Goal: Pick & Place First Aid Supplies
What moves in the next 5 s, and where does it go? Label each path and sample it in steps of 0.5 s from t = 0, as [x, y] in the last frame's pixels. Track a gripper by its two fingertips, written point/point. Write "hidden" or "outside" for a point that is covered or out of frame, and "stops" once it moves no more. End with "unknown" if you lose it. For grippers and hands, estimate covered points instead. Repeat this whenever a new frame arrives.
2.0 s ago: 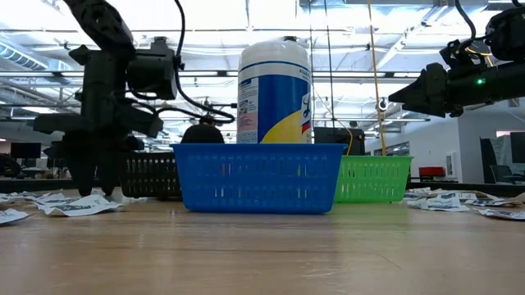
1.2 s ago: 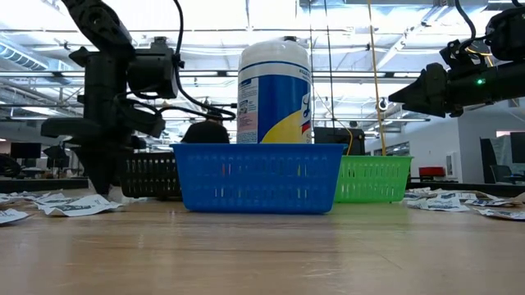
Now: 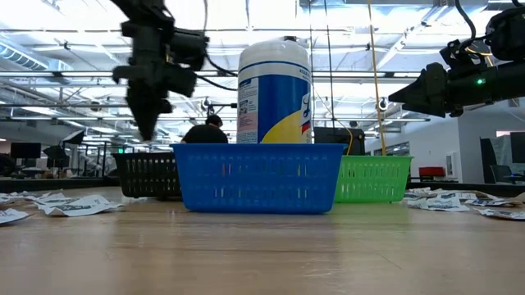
robot's left gripper: [145, 141]/[145, 141] [205, 136]/[205, 136] [235, 128]/[235, 128] [243, 150]/[243, 150] [240, 158]/[240, 158] [226, 143]/[232, 140] [194, 136]/[202, 131] [128, 140]/[149, 134] [47, 155]/[79, 150] [4, 173]/[43, 171] outside/[29, 204]

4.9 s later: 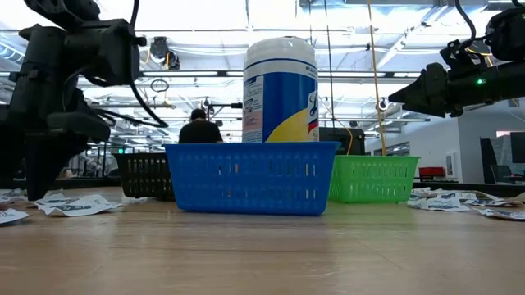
white first aid packet: [18, 196] [15, 182] [13, 169] [43, 150] [102, 132] [167, 134] hidden hidden hidden hidden hidden
robot's left gripper: outside/[26, 200] [10, 202]/[27, 204] [13, 178]/[16, 178] [22, 154]/[28, 153] [117, 133]/[118, 133] [165, 138]/[168, 137] [166, 162]/[169, 161] [169, 163]/[186, 160] [167, 153]/[192, 146] [160, 121]/[178, 109] [114, 102]/[109, 85]

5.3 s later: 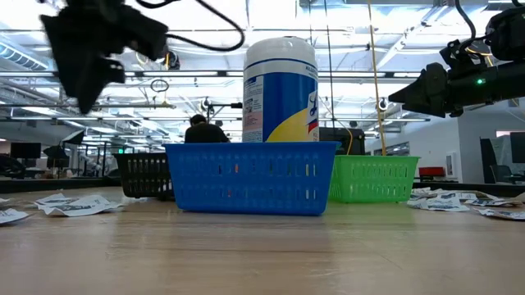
Lysol wipes canister: [281, 120] [281, 120] [281, 120] [281, 120] [281, 120] [281, 120] [283, 120] [293, 120] [303, 120] stops
green plastic basket: [370, 179] [370, 179] [370, 179] [370, 179] [370, 179] [370, 179] [372, 179] [380, 179] [388, 179] stops
white first aid packet: [2, 201] [2, 201] [3, 197] [7, 195] [33, 177] [73, 147] [109, 126] [129, 135] [149, 145] hidden hidden
robot's left gripper: [76, 112]/[61, 97] [17, 152]/outside outside outside outside outside [110, 123]/[110, 123] [137, 140]/[137, 140] [148, 142]/[152, 141] [149, 137]/[166, 136] [201, 91]/[217, 83]

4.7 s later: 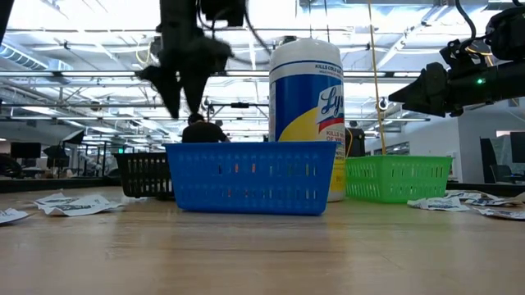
Lysol wipes canister: [307, 120] [307, 120] [307, 120] [300, 120] [294, 120] [280, 121] [259, 121] [250, 121] stops
robot's left gripper: [171, 117]/[189, 113] [227, 76]/[240, 66] [298, 25]/[308, 5] [337, 30]/[344, 11] [328, 61]/[336, 48] [310, 67]/[317, 55] [289, 74]/[296, 64] [290, 51]/[298, 42] [232, 53]/[243, 52] [155, 82]/[170, 80] [47, 117]/[66, 119]

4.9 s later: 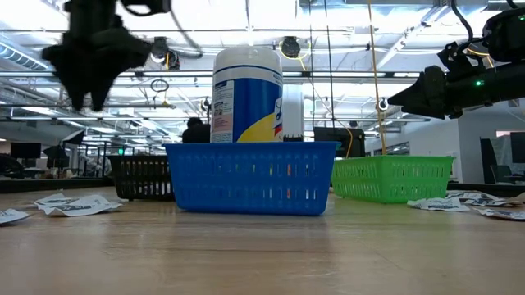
white first aid packet: hidden hidden hidden hidden hidden [41, 135] [115, 123] [154, 128] [170, 134] hidden hidden
robot's left gripper: [71, 111]/[90, 111] outside outside outside outside [20, 148]/[20, 148] [119, 125]/[119, 125] [172, 129]/[172, 129] [170, 131]/[176, 122] [137, 114]/[154, 95] [55, 116]/[80, 102]

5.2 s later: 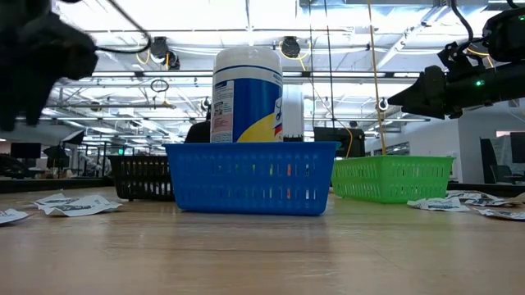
white first aid packet: [54, 201] [54, 201] [53, 202] [37, 198] [21, 195] [43, 146] [99, 132] hidden hidden hidden hidden
robot's left gripper: [5, 131]/[29, 126] outside/[14, 166] [18, 190]/[51, 196] [15, 203]/[29, 206] outside [38, 133]/[38, 133] [98, 133]/[98, 133] [155, 127]/[155, 127] [161, 129]/[159, 131] [114, 141]/[121, 132] outside

